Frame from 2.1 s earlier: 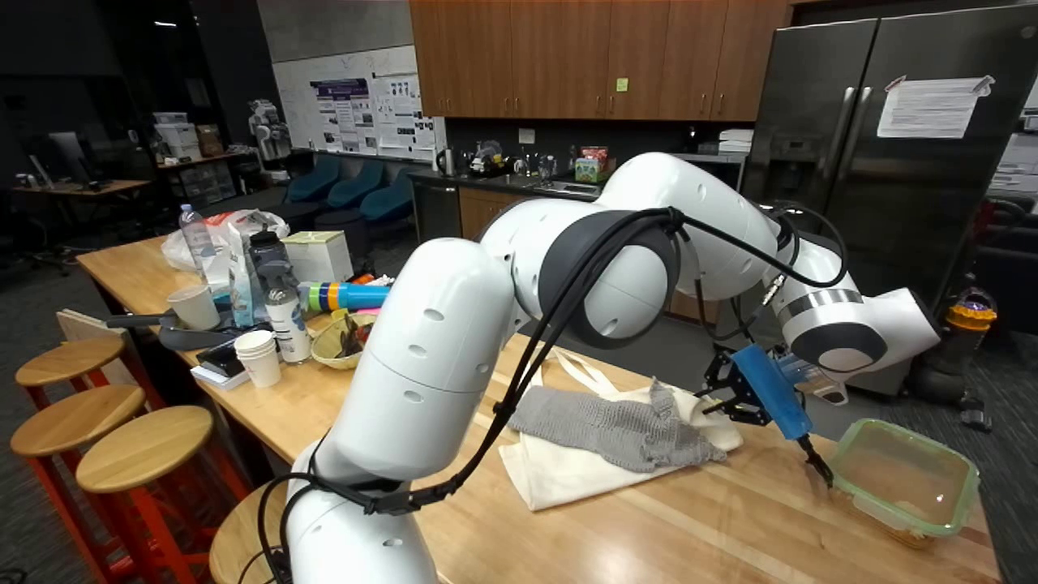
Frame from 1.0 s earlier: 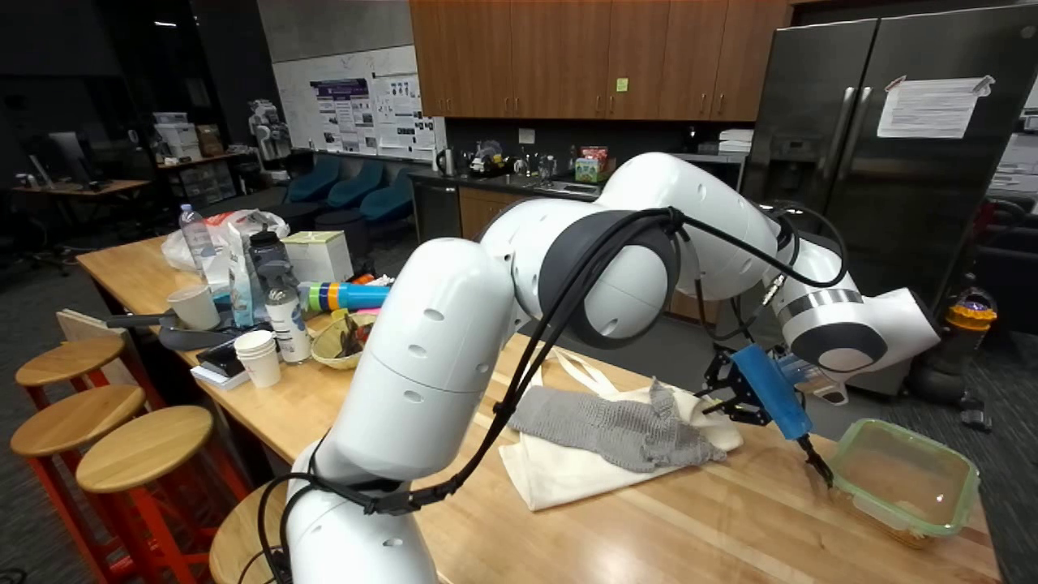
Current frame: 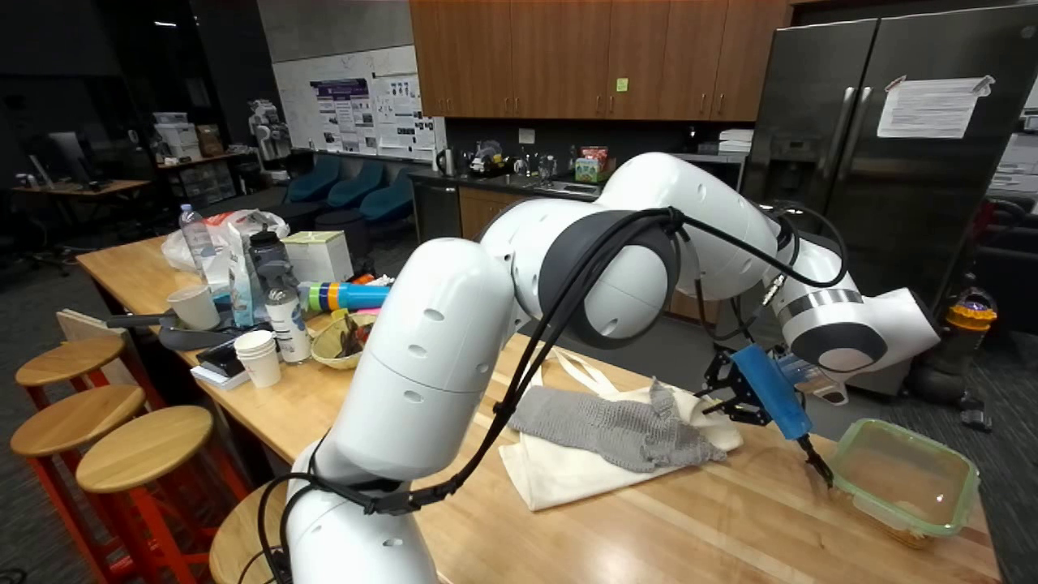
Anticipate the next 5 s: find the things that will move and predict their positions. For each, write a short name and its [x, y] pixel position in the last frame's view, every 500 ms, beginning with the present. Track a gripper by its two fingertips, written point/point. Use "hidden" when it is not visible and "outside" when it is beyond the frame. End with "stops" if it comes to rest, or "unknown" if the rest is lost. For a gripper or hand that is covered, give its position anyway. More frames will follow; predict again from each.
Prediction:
gripper: [703, 410]/[694, 396] [703, 410]/[694, 396] [703, 410]/[694, 396] [703, 410]/[694, 396] [708, 429]/[687, 398] [711, 441]/[689, 413] [703, 437]/[699, 431] [704, 439]/[702, 437] stops

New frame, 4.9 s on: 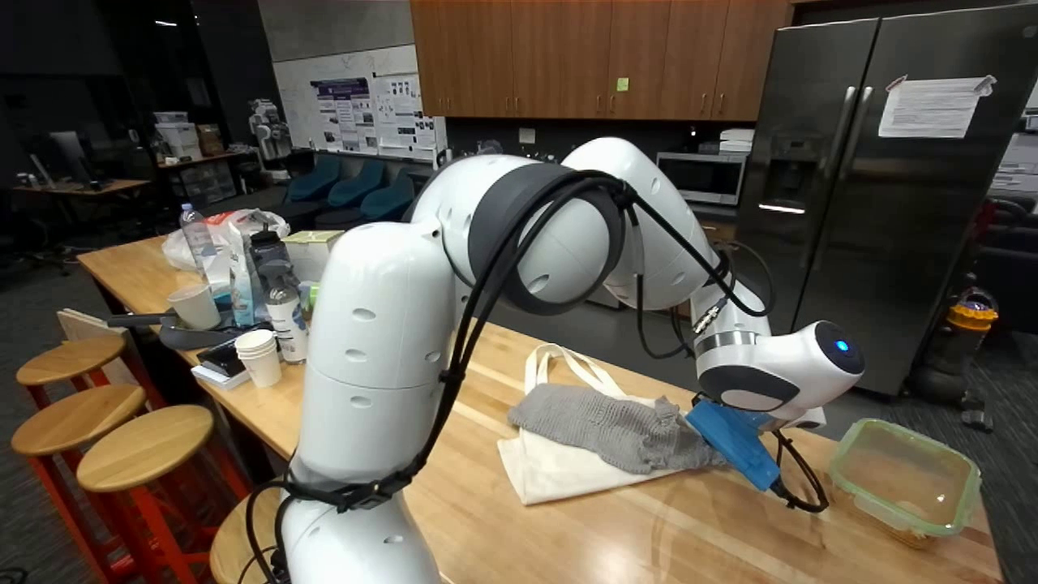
cream canvas tote bag: [595, 435] [593, 435] [592, 436] [588, 438] [577, 443] [571, 448] [569, 449] [568, 449] [568, 449] [568, 449] [557, 450]
gray knitted cloth: [613, 430] [610, 430] [607, 431] [603, 433] [591, 440] [584, 445] [582, 446] [581, 446] [581, 446] [581, 446] [570, 445]
gripper: [701, 442]/[699, 440] [703, 442]/[701, 440] [701, 443]/[699, 441] [693, 448]/[691, 446] [685, 456]/[683, 454] [681, 461]/[679, 459] [680, 465]/[668, 454] [680, 465]/[667, 454] [680, 465]/[667, 454] [680, 465]/[667, 454] [670, 457]/[668, 456]

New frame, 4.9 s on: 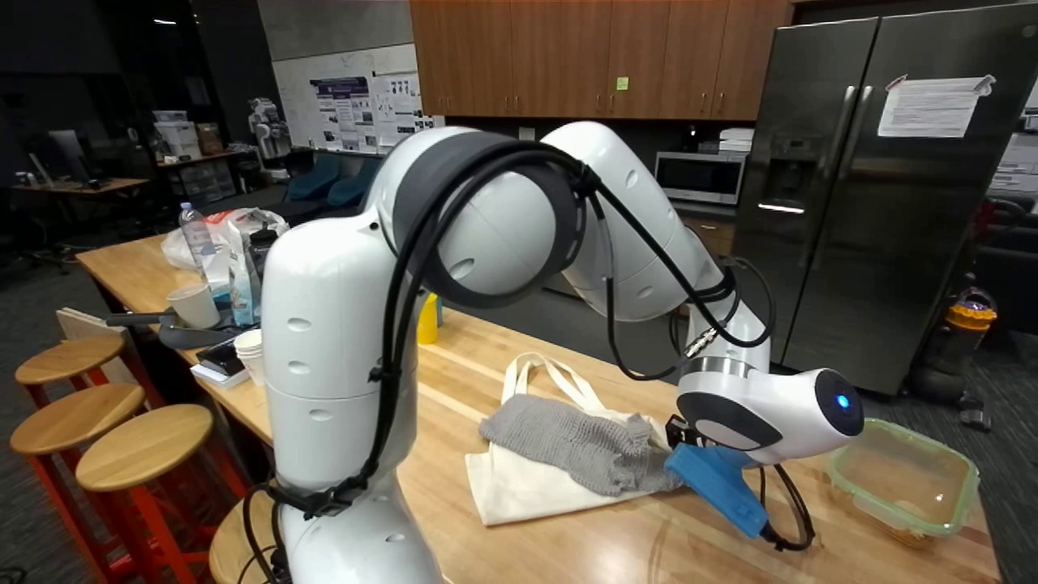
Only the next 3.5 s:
cream canvas tote bag: [566, 449] [532, 453] [498, 456] [522, 460] [509, 428] [439, 413] [449, 458] [451, 467]
gray knitted cloth: [579, 446] [544, 443] [508, 446] [522, 451] [487, 479] hidden hidden hidden
gripper: [675, 459]/[671, 456] [644, 445]/[642, 443] [598, 421]/[596, 421] [590, 376]/[587, 376] [526, 327]/[523, 329] [442, 290]/[438, 293] [442, 285]/[423, 295] [442, 285]/[423, 295]

